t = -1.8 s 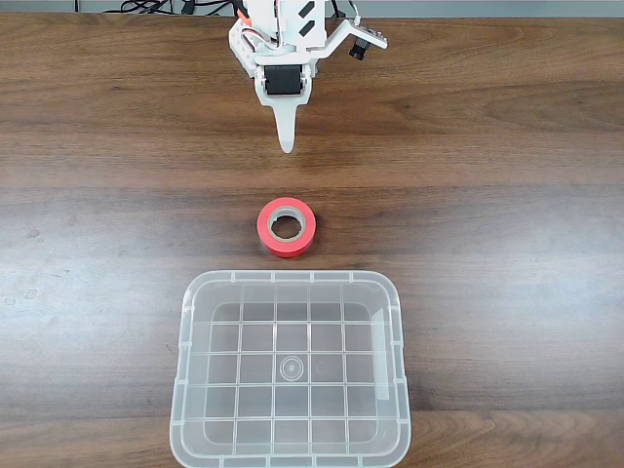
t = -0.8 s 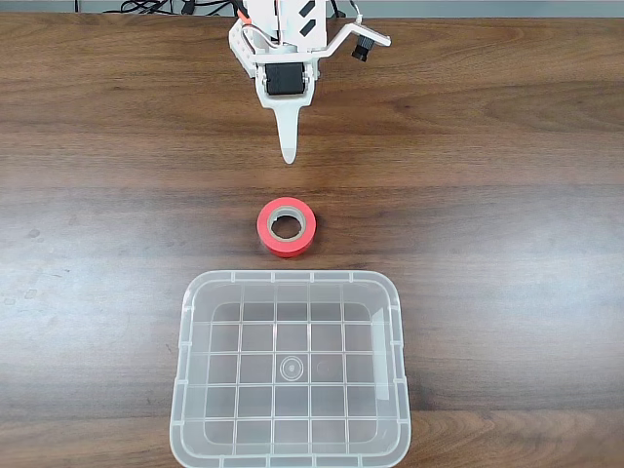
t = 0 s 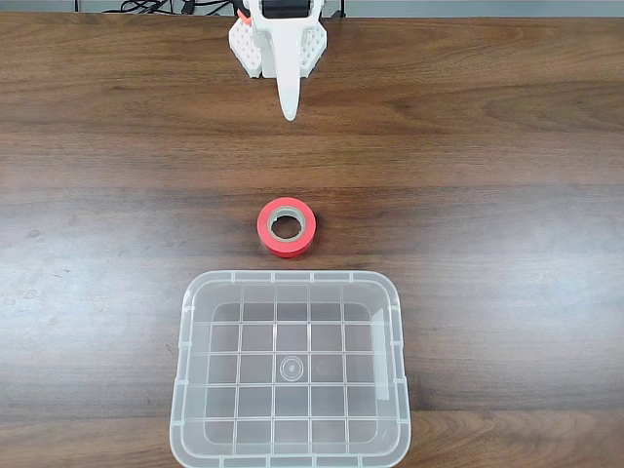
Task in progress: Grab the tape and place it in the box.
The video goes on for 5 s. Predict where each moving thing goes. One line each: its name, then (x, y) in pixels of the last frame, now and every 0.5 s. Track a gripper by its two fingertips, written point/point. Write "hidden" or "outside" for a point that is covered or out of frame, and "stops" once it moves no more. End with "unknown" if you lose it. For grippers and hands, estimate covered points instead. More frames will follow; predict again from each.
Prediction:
red tape roll: (287, 227) (287, 227) (287, 227) (287, 227) (285, 227) (282, 224) (279, 209) (277, 183) (275, 186) (283, 286) (290, 370)
gripper: (292, 121)/(292, 121) (284, 171)/(284, 170) (274, 218)/(274, 218) (271, 220)/(273, 204) (280, 222)/(278, 203) (280, 223)/(279, 217) (279, 218)/(279, 212) (278, 187)/(277, 180) (276, 191)/(276, 185) (277, 304)/(276, 296) (292, 365)/(291, 356)

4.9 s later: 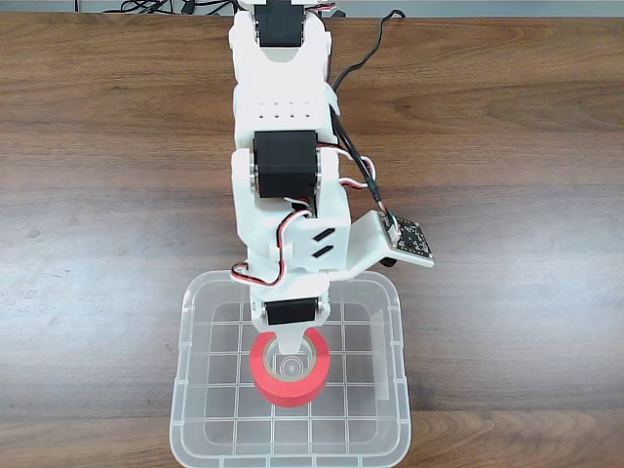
red tape roll: (290, 366) (290, 386) stops
gripper: (292, 364)/(291, 355) (292, 366)/(291, 351) (292, 353)/(288, 324) (291, 307)/(290, 299) (287, 171)/(286, 168) (283, 121)/(283, 119) (284, 161)/(284, 159) (283, 168)/(283, 166) stops

